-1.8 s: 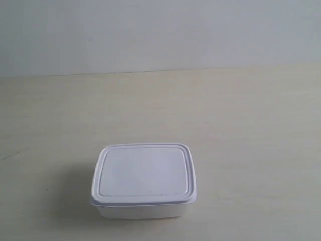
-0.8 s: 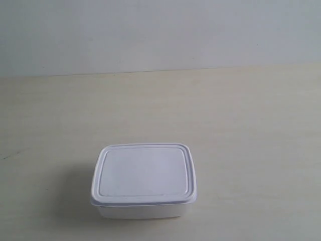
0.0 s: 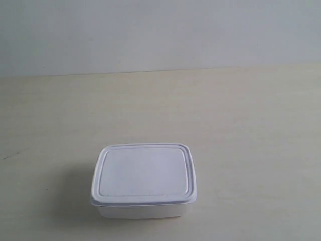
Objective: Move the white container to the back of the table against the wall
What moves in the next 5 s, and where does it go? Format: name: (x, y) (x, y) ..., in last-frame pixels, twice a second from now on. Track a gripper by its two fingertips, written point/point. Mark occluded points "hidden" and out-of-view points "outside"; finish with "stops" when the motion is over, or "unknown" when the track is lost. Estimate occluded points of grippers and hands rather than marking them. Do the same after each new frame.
white lidded container: (143, 181) (143, 181) (143, 181) (143, 181) (143, 181) (143, 181) (143, 181) (144, 181) (144, 180) (147, 174) (149, 159)
robot's left gripper: outside outside outside outside (52, 23)/(52, 23) (103, 136)/(103, 136) (104, 223)/(104, 223) outside (108, 225)/(109, 225) (116, 213)/(116, 213) (117, 181)/(118, 181)
robot's right gripper: outside outside outside outside outside/(246, 0) (193, 111)/(193, 111) (157, 236)/(158, 235) (170, 238)/(171, 238) (178, 225)/(179, 224) (179, 214)/(180, 213) (170, 196)/(171, 196)

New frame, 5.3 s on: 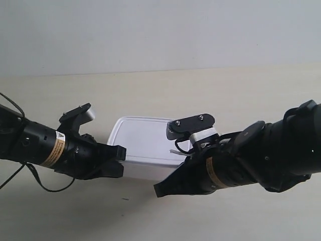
white lidded container: (150, 149) (152, 144) (154, 139) (155, 134) (157, 126) (159, 119) (160, 111) (160, 104) (159, 96) (162, 93) (165, 88)
robot's left gripper: (124, 173)/(124, 173) (129, 163)/(129, 163) (130, 157)/(131, 157) (130, 157)/(130, 157) (126, 150)/(126, 150) (132, 142)/(132, 142) (130, 132)/(131, 132) (130, 121)/(130, 121) (129, 106)/(129, 106) (137, 106)/(137, 106) (149, 105)/(149, 106)
robot's right gripper: (176, 181)/(177, 181) (177, 163)/(178, 163) (181, 160)/(182, 159) (185, 158)/(186, 158) (180, 146)/(180, 145) (180, 140)/(181, 139) (183, 136)/(183, 136) (182, 126)/(182, 125) (175, 112)/(175, 111) (179, 110)/(179, 109) (178, 99)/(178, 99)

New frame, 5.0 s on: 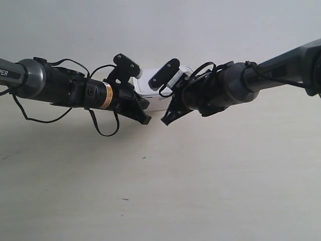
white lidded container: (165, 88) (164, 87) (164, 85) (164, 83) (164, 80) (164, 78) (164, 77) (164, 76) (164, 75) stops
robot's left gripper: (149, 105)/(149, 106) (157, 103)/(157, 103) (155, 98)/(155, 98) (149, 96)/(150, 97) (151, 93)/(151, 93) (152, 91)/(152, 91) (146, 89)/(147, 90) (145, 92)/(145, 92) (136, 90)/(136, 90) (139, 92)/(139, 93) (122, 85)/(123, 86)
robot's right gripper: (178, 99)/(178, 99) (180, 103)/(181, 103) (182, 102)/(183, 102) (180, 93)/(181, 93) (178, 93)/(178, 92) (175, 90)/(176, 90) (171, 91)/(171, 91) (165, 87)/(165, 87) (166, 89)/(167, 89) (161, 86)/(161, 86) (161, 90)/(162, 89)

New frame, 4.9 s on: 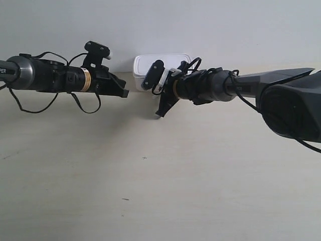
robot's left gripper: (125, 84)/(125, 85) (116, 86)/(117, 87) (115, 88)/(116, 88) (114, 84)/(114, 85) (93, 79)/(93, 79) (42, 76)/(42, 76) outside outside outside outside outside
robot's right gripper: (161, 90)/(162, 89) (161, 90)/(161, 89) (163, 88)/(163, 88) (168, 84)/(168, 83) (181, 76)/(181, 75) (237, 19)/(238, 19) outside outside outside outside outside

